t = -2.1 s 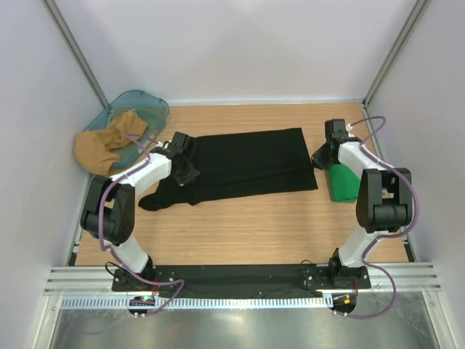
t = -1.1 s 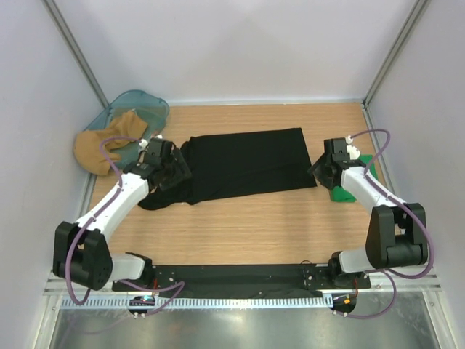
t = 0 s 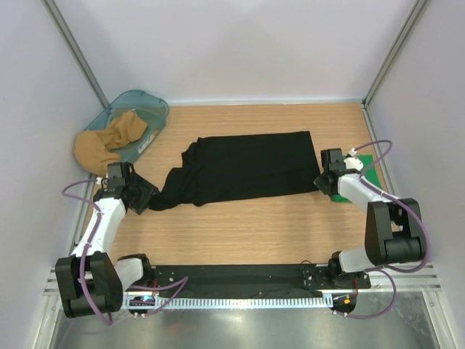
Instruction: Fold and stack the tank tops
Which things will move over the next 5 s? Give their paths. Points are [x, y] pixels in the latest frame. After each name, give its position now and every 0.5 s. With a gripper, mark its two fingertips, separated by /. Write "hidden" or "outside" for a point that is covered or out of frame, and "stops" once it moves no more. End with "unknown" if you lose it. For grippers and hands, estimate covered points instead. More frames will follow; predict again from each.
black tank top: [245, 169] [246, 169] [246, 169] [246, 169] [245, 169] [246, 172] [249, 176] [249, 177] [249, 177] [248, 177] [235, 183]
robot's left gripper: [149, 204]/[157, 191] [150, 213]/[154, 206] [152, 206]/[156, 199] [152, 191]/[152, 191] [137, 199]/[137, 198] [133, 188]/[134, 184] [157, 188]/[171, 176] [181, 159]/[190, 153] [191, 156]/[198, 151] [186, 157]/[186, 157] [156, 157]/[156, 157]
robot's right gripper: [321, 187]/[321, 187] [323, 188]/[323, 188] [323, 188]/[323, 188] [322, 188]/[322, 188] [322, 189]/[322, 189] [322, 191]/[322, 191] [327, 202]/[327, 202] [328, 206]/[328, 206] [328, 206]/[328, 206] [326, 206]/[326, 206] [316, 211]/[316, 211]

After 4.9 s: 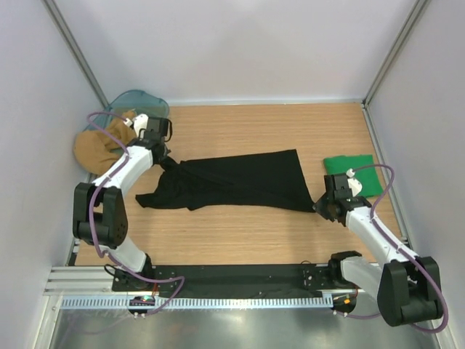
robot's left gripper: [157, 156]/[157, 156] [161, 166]/[170, 162] [160, 143]/[172, 138] [171, 146]/[184, 142] [182, 144]/[194, 142] [194, 143]/[205, 142] [204, 140]/[205, 140] [202, 142]/[202, 142] [201, 142]/[201, 142] [196, 159]/[197, 159] [195, 179]/[195, 179]
robot's right gripper: [317, 210]/[317, 210] [314, 206]/[322, 211] [298, 160]/[307, 164] [290, 152]/[299, 155] [300, 149]/[301, 149] [310, 148]/[311, 148] [310, 148]/[311, 149] [310, 147]/[311, 147] [315, 148]/[315, 148] [319, 168]/[319, 168] [319, 183]/[319, 183]

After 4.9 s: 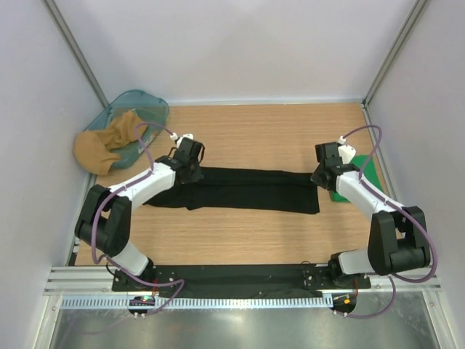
black tank top: [238, 189] [238, 191] [238, 191] [238, 191] [238, 191] [238, 191] [238, 191] [238, 191] [240, 190] [234, 183] [248, 185]
robot's left gripper: [195, 177]/[195, 177] [183, 189]/[191, 186] [174, 188]/[190, 182] [173, 196]/[189, 190] [171, 199]/[186, 192] [162, 208]/[175, 197] [164, 208]/[177, 198] [164, 209]/[177, 198] [165, 197]/[177, 184] [201, 141]/[205, 137] [228, 137]/[247, 129]
robot's right gripper: [319, 181]/[320, 181] [316, 187]/[327, 196] [311, 178]/[317, 182] [322, 180]/[330, 187] [317, 192]/[326, 199] [308, 186]/[314, 190] [313, 195]/[316, 197] [308, 193]/[318, 200] [303, 186]/[311, 191] [269, 224]/[277, 227] [251, 233]/[269, 233]

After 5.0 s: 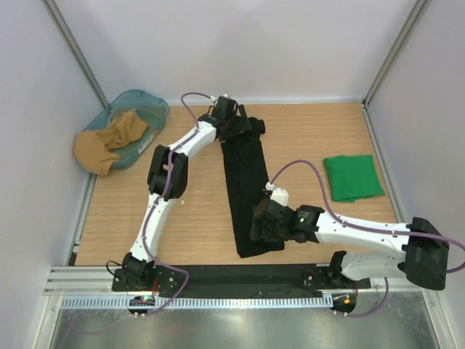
robot's left gripper: [231, 136]/[250, 128] [197, 137]/[220, 131] [213, 177]/[235, 174] [233, 201]/[255, 198] [240, 209]/[251, 205] [236, 219]/[244, 218] [253, 231]/[259, 231] [254, 240]/[256, 241] [246, 248]/[247, 248] [244, 251]/[244, 251] [244, 252]/[245, 252]
robot's right gripper: [251, 235]/[269, 235] [258, 199]/[274, 200] [256, 237]/[271, 236] [254, 243]/[271, 243] [258, 243]/[273, 243] [258, 201]/[271, 204] [267, 166]/[276, 169] [256, 145]/[264, 148] [251, 139]/[260, 143] [250, 125]/[256, 127] [248, 116]/[253, 119]

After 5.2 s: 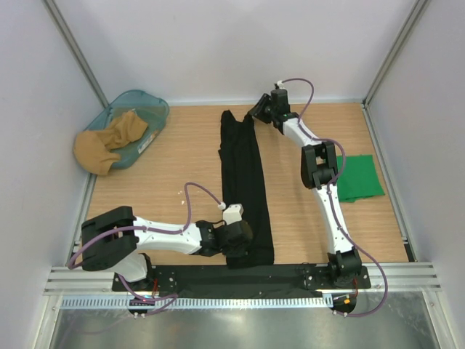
black tank top: [245, 191] [245, 191] [245, 191] [242, 195] [240, 198] [240, 198] [239, 198] [239, 198] [240, 198] [235, 198] [235, 198]
robot's left gripper: [244, 252]/[244, 252] [244, 252]/[244, 252] [244, 252]/[244, 252] [241, 256]/[241, 256] [232, 261]/[232, 261] [232, 261]/[232, 261] [231, 262]/[231, 262] [233, 263]/[233, 263] [237, 262]/[237, 262] [216, 251]/[226, 252] [216, 221]/[232, 220]
robot's right gripper: [249, 112]/[254, 115] [252, 102]/[259, 106] [260, 104]/[265, 107] [255, 128]/[261, 132] [254, 139]/[260, 144] [248, 140]/[253, 144] [244, 124]/[246, 126] [249, 113]/[252, 117] [253, 112]/[254, 113] [258, 96]/[262, 99] [260, 139]/[271, 144]

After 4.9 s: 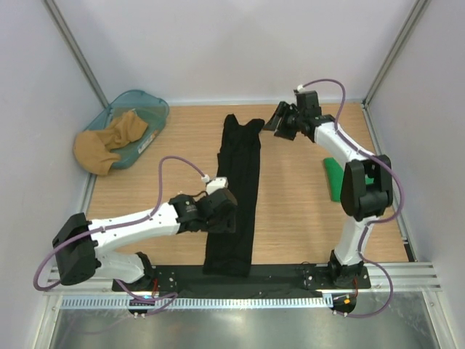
black tank top: [235, 198] [235, 198] [235, 198] [235, 189] [237, 177] [237, 177] [237, 177] [237, 177] [239, 177] stops
robot's left gripper: [218, 226]/[234, 226] [209, 195]/[221, 191] [215, 167]/[224, 164] [226, 150]/[226, 149] [209, 146]/[221, 140] [204, 190]/[219, 186] [197, 239]/[212, 236] [197, 240]/[212, 237] [206, 238]/[217, 236] [221, 241]/[228, 239] [218, 242]/[224, 241]
robot's right gripper: [263, 129]/[273, 134] [259, 167]/[269, 170] [254, 159]/[264, 161] [256, 150]/[256, 150] [257, 140]/[267, 142] [262, 198]/[272, 198] [259, 238]/[269, 238] [251, 243]/[260, 242] [258, 243]/[258, 243] [261, 244]/[261, 244] [262, 244]/[262, 244]

